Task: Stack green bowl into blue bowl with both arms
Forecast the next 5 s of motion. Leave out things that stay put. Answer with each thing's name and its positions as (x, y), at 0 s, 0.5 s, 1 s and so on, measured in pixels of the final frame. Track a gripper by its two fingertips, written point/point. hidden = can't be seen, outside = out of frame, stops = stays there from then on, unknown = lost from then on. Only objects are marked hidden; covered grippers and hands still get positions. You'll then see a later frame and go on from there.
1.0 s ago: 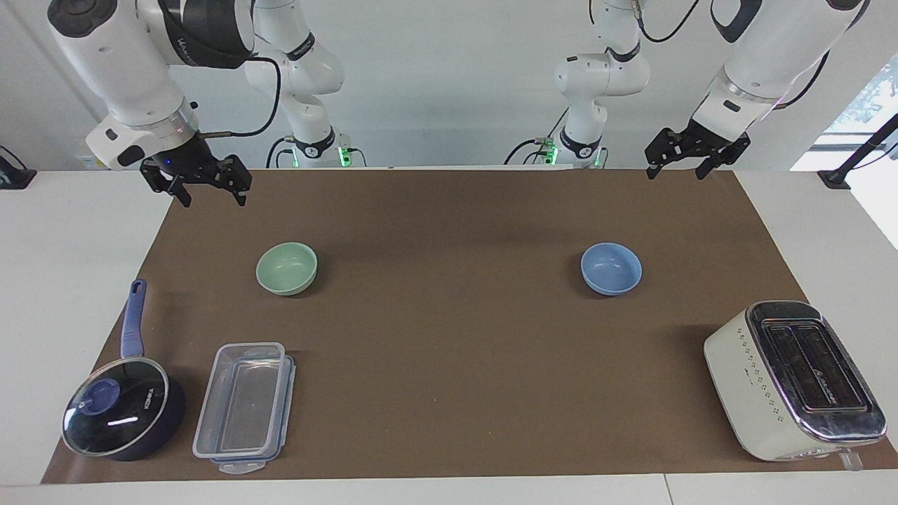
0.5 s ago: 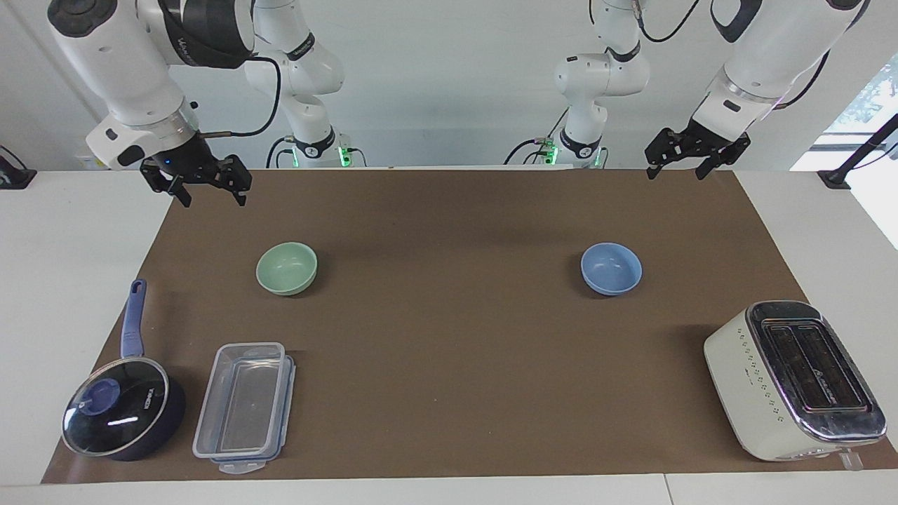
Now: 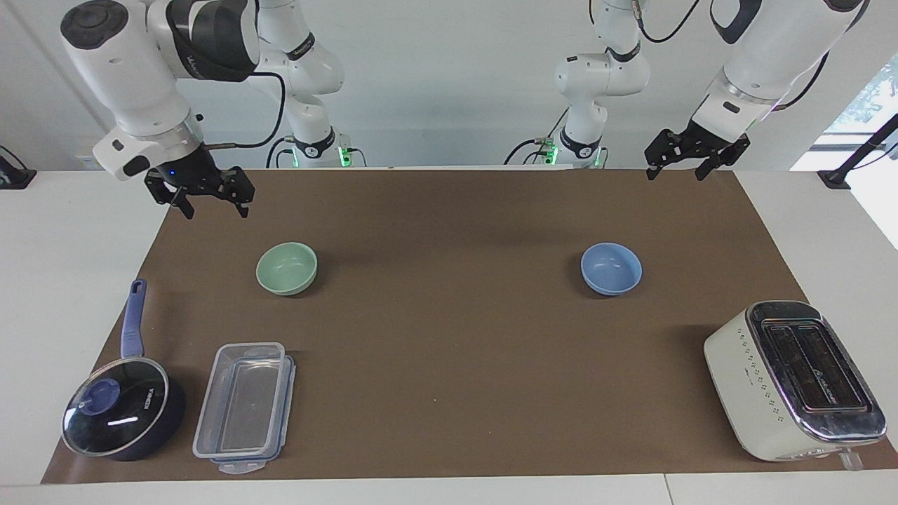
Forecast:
green bowl: (286, 268) (286, 268) (286, 268) (286, 267) (283, 254) (273, 210) (274, 206) (274, 206) (274, 206) (276, 209) (363, 234)
blue bowl: (612, 268) (612, 268) (612, 268) (612, 268) (611, 267) (605, 263) (559, 252) (459, 251) (446, 254) stops
left gripper: (189, 217)/(246, 216) (219, 259)/(266, 256) (239, 281)/(276, 278) (259, 281)/(270, 279) (255, 263)/(261, 260) (240, 222)/(247, 220) (241, 219)/(248, 216) (241, 219)/(248, 216) (241, 219)/(248, 216) (243, 221)/(250, 219) (331, 245)/(338, 242)
right gripper: (651, 180)/(700, 180) (637, 226)/(682, 229) (626, 251)/(667, 256) (623, 259)/(658, 264) (624, 264)/(647, 268) (627, 264)/(634, 267) (584, 253)/(590, 256) (483, 251)/(488, 254) (470, 254)/(476, 257) (494, 242)/(531, 244) (600, 208)/(647, 210)

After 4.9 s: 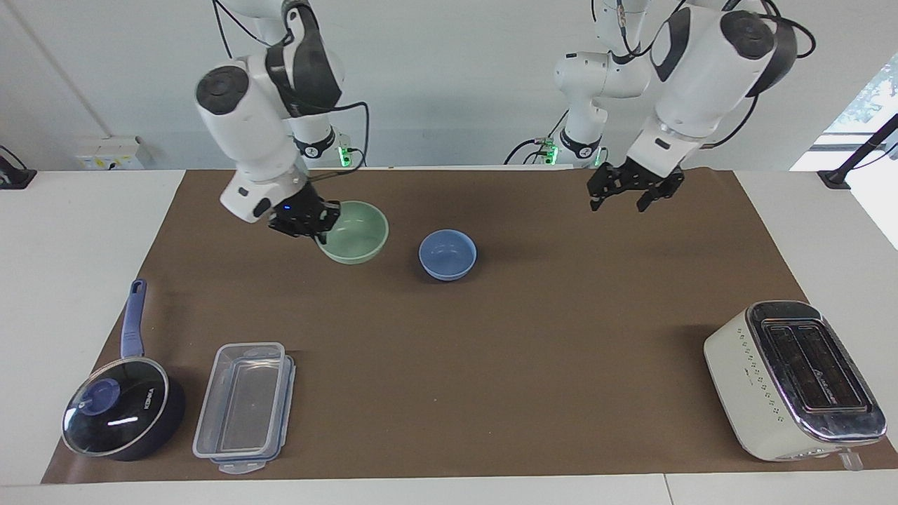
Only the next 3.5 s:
green bowl: (352, 231) (424, 247) (445, 244) stops
left gripper: (320, 243)/(327, 240) (395, 256)/(402, 255) (417, 251)/(424, 249) (415, 253)/(426, 250) (387, 251)/(418, 248) (291, 221)/(340, 223) (227, 203)/(279, 207) (207, 198)/(261, 202)
right gripper: (593, 209)/(641, 210) (636, 205)/(683, 208) (647, 187)/(697, 189) (651, 175)/(701, 176) stops

